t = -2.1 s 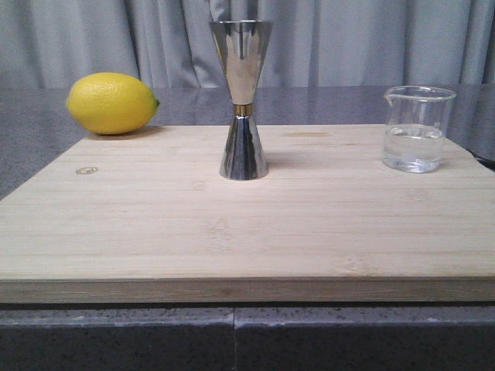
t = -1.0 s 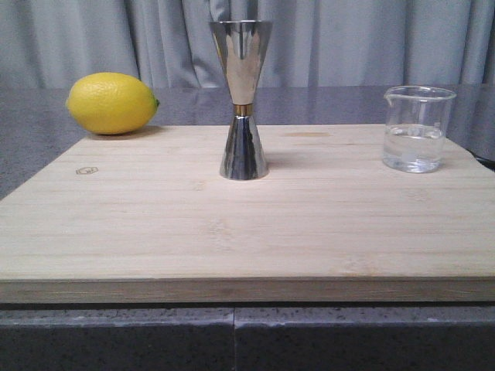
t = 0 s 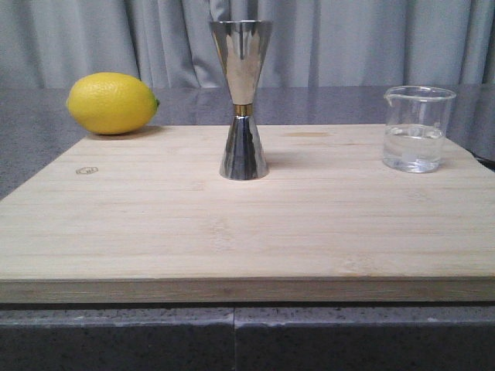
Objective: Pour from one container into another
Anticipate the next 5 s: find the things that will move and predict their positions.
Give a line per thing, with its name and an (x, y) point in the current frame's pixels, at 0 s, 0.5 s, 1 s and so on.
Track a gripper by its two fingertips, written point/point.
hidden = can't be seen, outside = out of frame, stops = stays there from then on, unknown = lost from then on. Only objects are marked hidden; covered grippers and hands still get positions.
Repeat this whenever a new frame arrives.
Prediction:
robot's left gripper: outside outside outside outside outside outside outside (78, 86)/(78, 86) (140, 135)/(140, 135) (153, 122)/(158, 127) (152, 104)/(164, 111)

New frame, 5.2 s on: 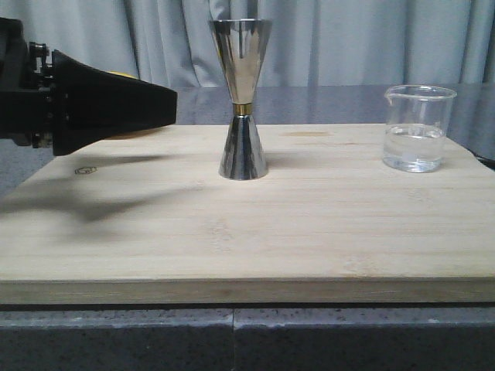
steel double-cone jigger: (243, 100) (243, 100) (243, 100) (243, 100) (243, 100) (243, 100) (243, 100) (242, 98) (243, 79) (242, 64) (243, 66)
robot's left gripper: (157, 95)/(170, 101) (202, 111)/(216, 119) (247, 107)/(264, 116) (255, 108)/(272, 117) (261, 120)/(278, 128) (264, 118)/(276, 123) (266, 119)/(273, 122) (267, 117)/(272, 119) (267, 94)/(272, 97) (268, 77)/(273, 78) (269, 78)/(273, 80)

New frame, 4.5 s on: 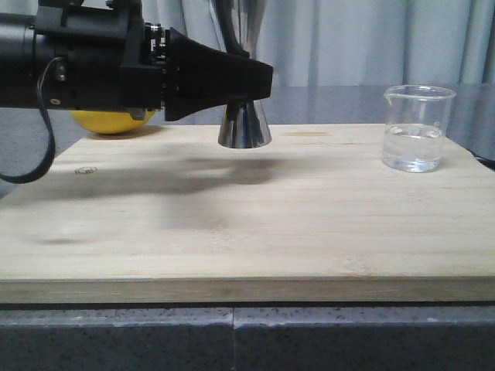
robot's right gripper: outside outside (424, 126)/(481, 117) (385, 132)/(440, 122) (379, 130)/(433, 121) (384, 138)/(438, 130) (370, 129)/(422, 122) (363, 138)/(415, 130) (368, 134)/(412, 128) (373, 133)/(411, 128) (375, 133)/(411, 128)

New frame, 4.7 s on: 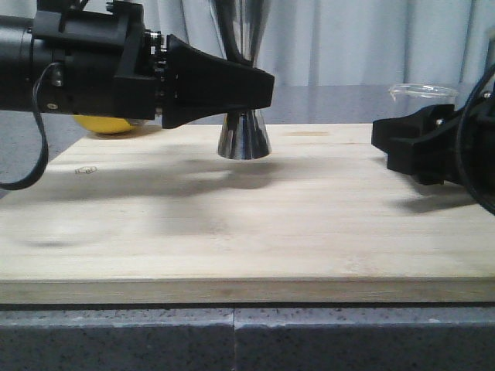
small glass beaker: (420, 128) (420, 128) (420, 128) (420, 126) (416, 93) (402, 55) (383, 27) (364, 0) hidden hidden hidden
robot's left gripper: (270, 85)/(274, 87) (270, 85)/(274, 88) (270, 85)/(274, 88) (270, 85)/(274, 88) (270, 85)/(274, 88) (270, 91)/(274, 93) (270, 91)/(274, 94) (271, 92)/(274, 94) (271, 94)/(274, 96) stops
robot's right gripper: (375, 133)/(411, 128) (375, 133)/(411, 128) (375, 133)/(411, 128) (375, 133)/(411, 128) (379, 104)/(415, 100) (347, 40)/(383, 35) outside outside outside outside outside

